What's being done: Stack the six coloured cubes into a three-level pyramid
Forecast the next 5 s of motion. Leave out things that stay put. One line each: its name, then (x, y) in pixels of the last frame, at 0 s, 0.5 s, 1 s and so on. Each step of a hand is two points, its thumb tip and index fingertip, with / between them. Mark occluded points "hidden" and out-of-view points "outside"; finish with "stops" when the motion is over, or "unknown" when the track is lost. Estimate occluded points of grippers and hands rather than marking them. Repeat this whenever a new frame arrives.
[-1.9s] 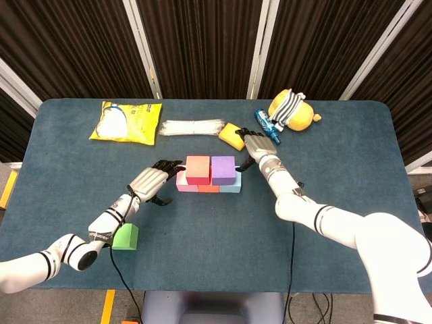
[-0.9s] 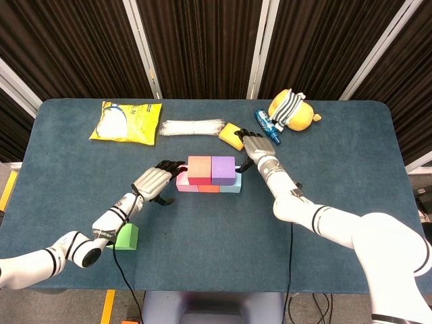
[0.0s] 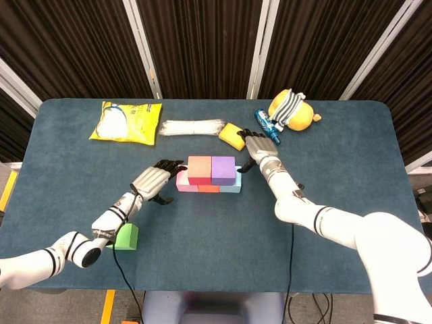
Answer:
green cube: (122, 236) (122, 236) (122, 236) (122, 236) (124, 224) (129, 194) (158, 168) (185, 159) (201, 158) (206, 158) (211, 161)
left robot hand: (173, 198)/(186, 168) (151, 198)/(162, 164) (124, 228)/(136, 193) (116, 250)/(128, 212) (119, 238)/(128, 203) (125, 208)/(129, 176) (155, 180)/(162, 150) (183, 170)/(191, 142) (200, 168)/(208, 142) (205, 168)/(213, 142) (210, 170)/(217, 144)
right robot hand: (238, 170)/(238, 132) (258, 178)/(254, 136) (291, 185)/(288, 141) (300, 191)/(299, 147) (307, 195)/(307, 150) (321, 192)/(325, 146) (335, 189)/(343, 141) (340, 188)/(349, 140) (340, 188)/(350, 140) (341, 188)/(351, 141) (344, 188)/(354, 142)

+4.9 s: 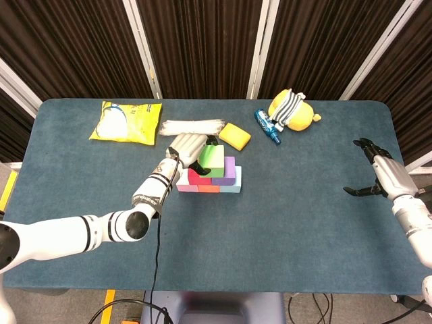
left robot hand: (210, 170)/(217, 144) (210, 170)/(218, 144) (209, 170)/(217, 144) (208, 170)/(217, 137) (208, 171)/(218, 134) (207, 172)/(220, 135) (204, 171)/(217, 131) (176, 176)/(186, 135) (152, 192)/(161, 165) (147, 200)/(160, 187) (156, 198)/(168, 185)
right robot hand: (344, 188)/(354, 142) (345, 188)/(355, 141) (346, 188)/(357, 142) (346, 187)/(357, 141) (346, 187)/(357, 141) (347, 187)/(358, 141) (348, 188)/(359, 141) (335, 198)/(340, 152) (311, 186)/(303, 158) (285, 173)/(270, 161) (264, 173)/(251, 164)

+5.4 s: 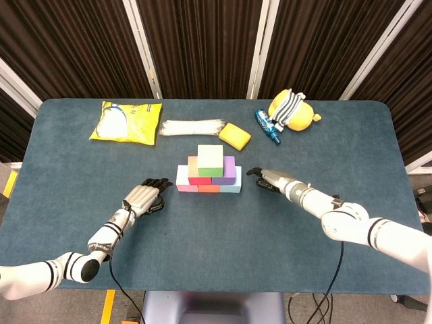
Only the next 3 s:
left robot hand: (161, 196)/(172, 184) (163, 197)/(175, 184) (165, 196)/(175, 184) (168, 196)/(177, 183) (166, 196)/(176, 184) (141, 190)/(153, 176) (69, 207)/(63, 180)
right robot hand: (259, 180)/(247, 173) (257, 180)/(245, 173) (254, 180)/(243, 173) (252, 181)/(242, 173) (254, 181)/(245, 173) (276, 175)/(265, 163) (329, 189)/(346, 154)

